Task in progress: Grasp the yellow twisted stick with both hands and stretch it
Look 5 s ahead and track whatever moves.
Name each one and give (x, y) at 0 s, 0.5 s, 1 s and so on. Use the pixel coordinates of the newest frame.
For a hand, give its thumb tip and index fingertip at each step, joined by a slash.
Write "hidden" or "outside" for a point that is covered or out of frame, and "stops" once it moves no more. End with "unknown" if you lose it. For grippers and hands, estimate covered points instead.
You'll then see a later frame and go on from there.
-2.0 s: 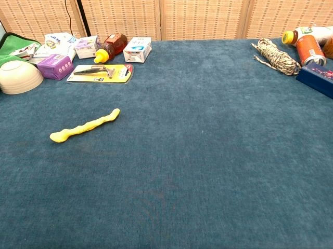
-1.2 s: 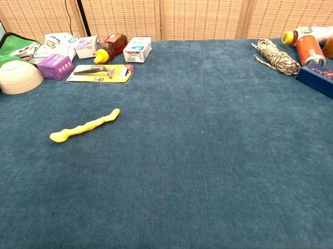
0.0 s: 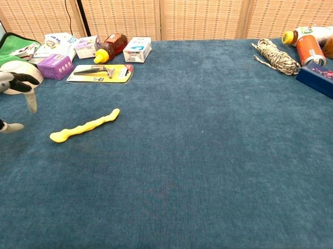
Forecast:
left robot hand: (22, 126)/(34, 112) (49, 135)/(59, 121) (60, 140)/(70, 126) (63, 141)/(72, 127) (59, 132)/(66, 119) (60, 135)/(68, 123) (62, 131)/(70, 122) (65, 130)/(72, 123) (65, 131)/(72, 124) (63, 127)/(72, 124) (63, 128)/(71, 125)

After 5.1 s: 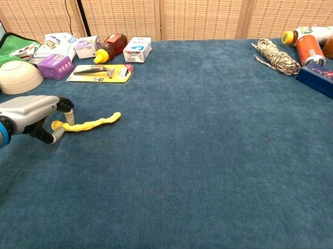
yellow twisted clay stick: (85, 126) (83, 125) (75, 103) (79, 68) (100, 53) (122, 48) (137, 43) (155, 49) (166, 55) (172, 58) (170, 63)
left robot hand: (62, 128)/(71, 125) (60, 126)/(69, 124) (51, 98)/(61, 96) (53, 57)/(64, 56) (75, 36)/(88, 37) (99, 27)/(111, 30) (115, 19)/(127, 23) (134, 24)/(147, 28) (148, 31)/(160, 35) (155, 33)/(167, 38) (154, 37)/(165, 41)
right robot hand: outside outside outside outside outside (306, 98)/(281, 61) (265, 107)/(243, 77) (230, 108)/(212, 84) (201, 110)/(186, 88) (188, 108)/(178, 91) (185, 108)/(179, 94)

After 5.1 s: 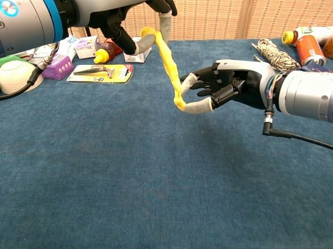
yellow twisted clay stick: (169, 64) (169, 63) (170, 64) (171, 66) (173, 64) (173, 62) (173, 59) (175, 61) (178, 62) stops
left robot hand: (153, 37)/(164, 42) (154, 36)/(165, 42) (156, 37)/(167, 42) (159, 38)/(169, 44) (162, 37)/(171, 43) (162, 34)/(172, 41) (162, 31)/(172, 37) (165, 33)/(175, 38) (168, 34)/(178, 40) (170, 32)/(178, 39) (171, 33)/(179, 39)

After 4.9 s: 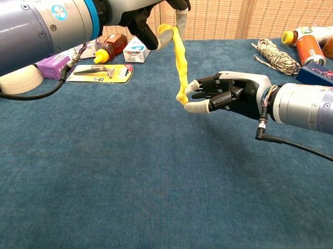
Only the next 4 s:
yellow twisted clay stick: (180, 61) (177, 61) (177, 62) (176, 64) (177, 64) (174, 61) (168, 57) (157, 46) (134, 34)
left robot hand: (171, 33)/(180, 39) (169, 32)/(177, 38) (168, 34)/(177, 41) (167, 35)/(175, 42) (167, 34)/(175, 41) (162, 26)/(170, 33) (154, 13)/(161, 20) (135, 0)/(143, 0) outside
right robot hand: (185, 107)/(185, 94) (187, 105)/(184, 97) (187, 106)/(187, 99) (188, 106)/(188, 101) (189, 106)/(190, 101) (190, 110)/(191, 104) (189, 115)/(191, 108) (193, 119)/(194, 113) (198, 120)/(199, 114)

